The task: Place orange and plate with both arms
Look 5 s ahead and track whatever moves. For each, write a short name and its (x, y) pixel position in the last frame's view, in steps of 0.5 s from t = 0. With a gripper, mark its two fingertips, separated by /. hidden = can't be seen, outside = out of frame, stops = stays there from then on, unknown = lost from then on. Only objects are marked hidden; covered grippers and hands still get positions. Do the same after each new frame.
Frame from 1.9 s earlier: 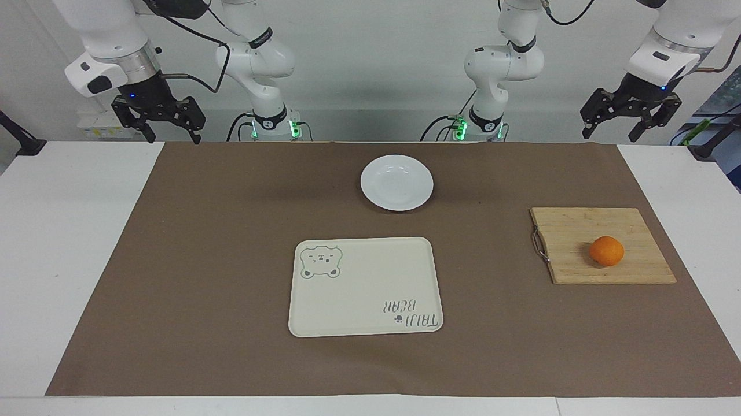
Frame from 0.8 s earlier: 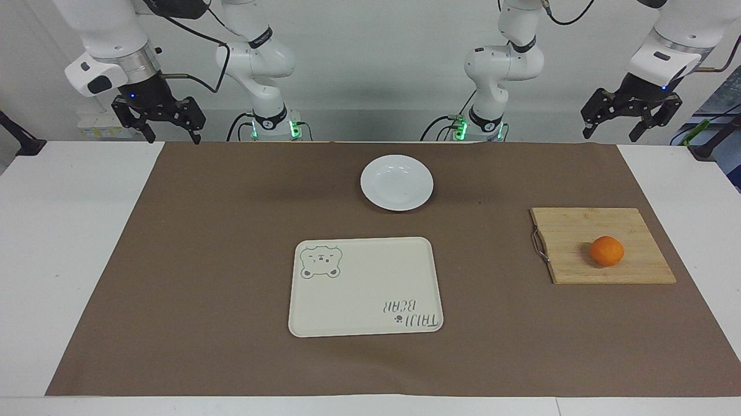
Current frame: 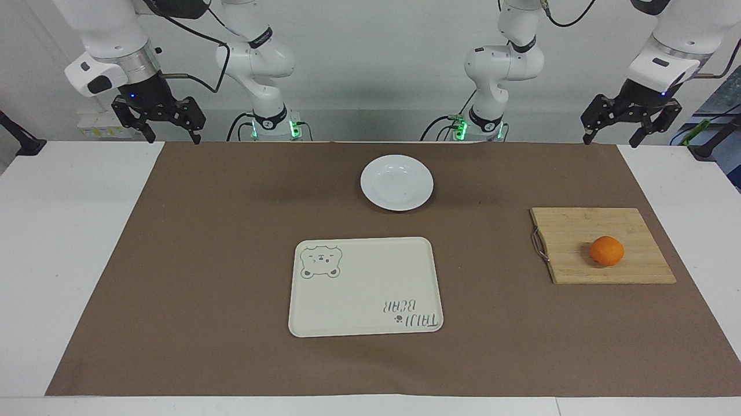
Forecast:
orange: (607, 251) (607, 251) (607, 251) (607, 251) (607, 251) (606, 251) (580, 230) (553, 211) (448, 189) (401, 178) (395, 175)
robot's left gripper: (589, 143)/(633, 145) (609, 190)/(651, 192) (614, 222)/(655, 230) (591, 241)/(627, 255) (592, 239)/(625, 256) (591, 244)/(620, 258) (581, 228)/(608, 242) (504, 195)/(530, 208) (415, 180)/(438, 191) (384, 172)/(405, 181) (381, 171)/(407, 182)

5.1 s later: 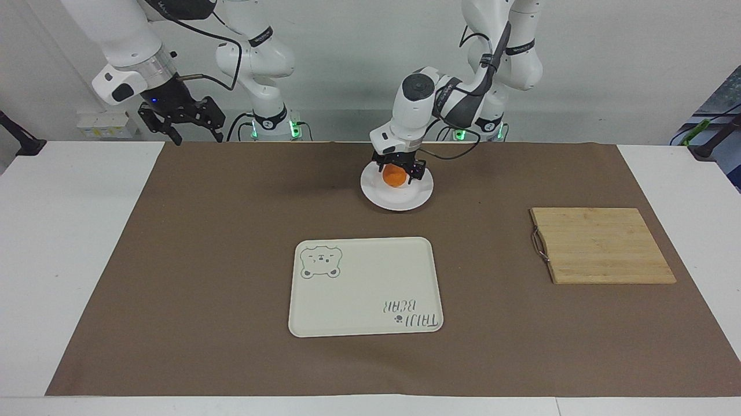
robot's left gripper: (381, 172)/(408, 183) (430, 181)/(465, 191) (535, 174)/(578, 181) (573, 148)/(615, 155) (577, 138)/(620, 145) stops
robot's right gripper: (180, 142)/(218, 139) (227, 155)/(261, 148) (273, 169)/(301, 161) (302, 178)/(326, 170) (320, 182)/(342, 172) (340, 193)/(359, 181) (357, 194)/(371, 184) (361, 188)/(374, 179) (368, 184)/(377, 178) (374, 178)/(375, 177) (374, 178)/(376, 177)

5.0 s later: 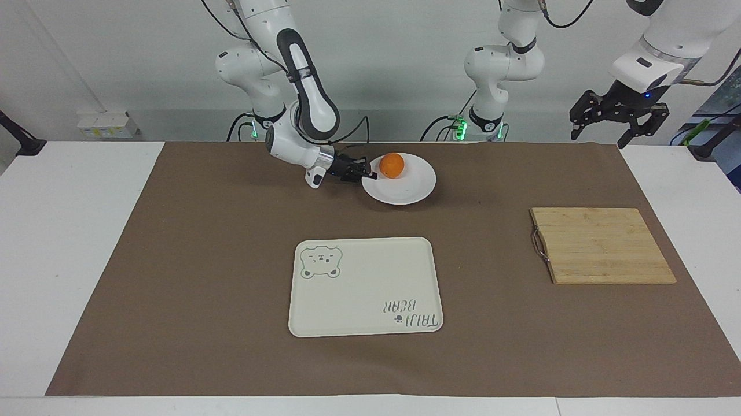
orange: (393, 165) (391, 168) (391, 186) (388, 217) (388, 242) (389, 275) stops
white plate: (398, 178) (399, 182) (399, 202) (390, 236) (382, 258) (370, 285) stops
robot's right gripper: (374, 178)/(376, 177) (377, 183)/(378, 182) (370, 206)/(372, 206) (363, 231)/(364, 231) (349, 257)/(351, 257) (347, 268)/(348, 268) (329, 264)/(344, 264) (291, 246)/(316, 245) (220, 226)/(253, 225) (177, 188)/(218, 186) (155, 163)/(199, 162)

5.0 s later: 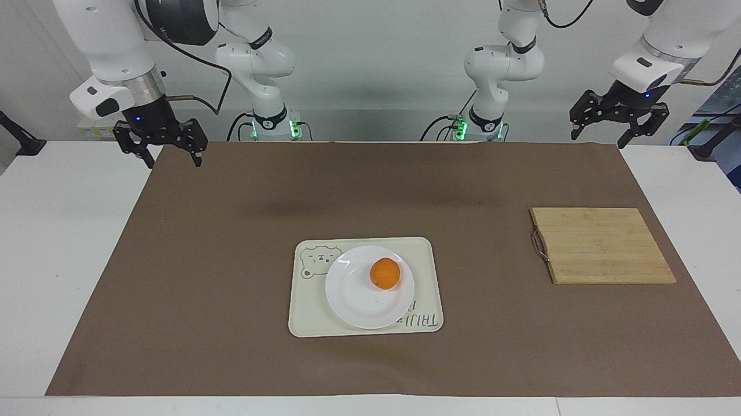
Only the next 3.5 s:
robot's right gripper: (157, 162)/(200, 161) (151, 137)/(196, 136) (153, 138)/(198, 137) (161, 142)/(204, 142) (162, 142)/(205, 141) (162, 141)/(205, 141) (165, 148)/(208, 148) (169, 153)/(212, 152)

